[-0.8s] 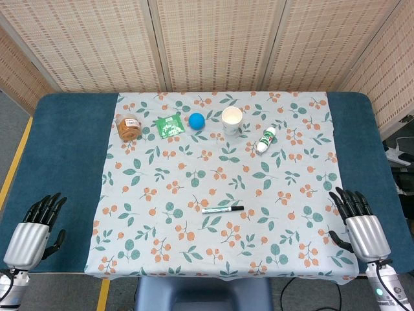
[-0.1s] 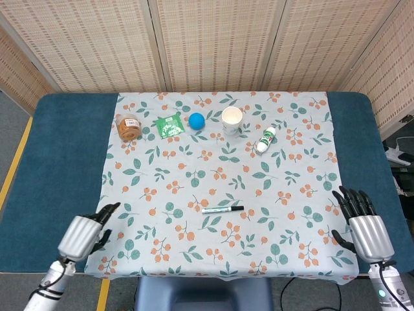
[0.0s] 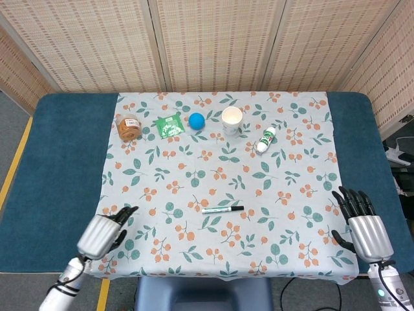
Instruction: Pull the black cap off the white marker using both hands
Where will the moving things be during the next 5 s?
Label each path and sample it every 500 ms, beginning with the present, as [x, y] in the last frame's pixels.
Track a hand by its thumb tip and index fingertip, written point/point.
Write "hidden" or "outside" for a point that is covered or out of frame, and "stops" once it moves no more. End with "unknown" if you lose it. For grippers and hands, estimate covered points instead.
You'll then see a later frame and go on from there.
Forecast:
white marker: [219, 209] [219, 209] [219, 209] [219, 209] [219, 211] [216, 214] [216, 215] [219, 217] [223, 220] stops
black marker cap: [237, 208] [237, 208] [237, 208] [237, 208] [236, 209] [235, 214] [235, 216] [239, 218] [242, 221] stops
left robot hand: [125, 231]/[138, 207] [165, 227]/[178, 207] [199, 224]/[212, 205] [207, 220]/[218, 203] [209, 216]/[217, 206] [209, 217]/[216, 207] [208, 218]/[215, 207] [211, 221]/[217, 209] [214, 224]/[221, 212] stops
right robot hand: [332, 231]/[332, 192] [333, 231]/[334, 191] [334, 230]/[335, 191] [335, 230]/[336, 191] [336, 231]/[337, 191] [329, 232]/[329, 193] [301, 234]/[299, 201] [266, 230]/[261, 209] [249, 226]/[247, 216] [246, 226]/[244, 219] [245, 225]/[243, 219]

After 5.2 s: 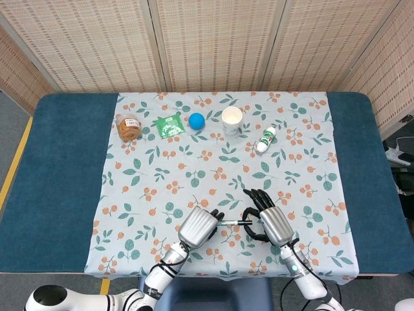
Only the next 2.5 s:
white marker: [226, 223] [221, 218] [207, 212] [200, 211] stops
black marker cap: [245, 223] [255, 217] [269, 215] stops
left robot hand: [217, 227]/[224, 214] [211, 222]/[218, 209] [198, 217]/[205, 204] [192, 217]/[201, 198] [152, 220]/[160, 191] [91, 223]/[91, 189]
right robot hand: [245, 225]/[244, 220] [256, 221]/[254, 215] [269, 219]/[268, 213] [276, 220]/[274, 205] [314, 222]/[313, 190] [359, 229]/[363, 193]

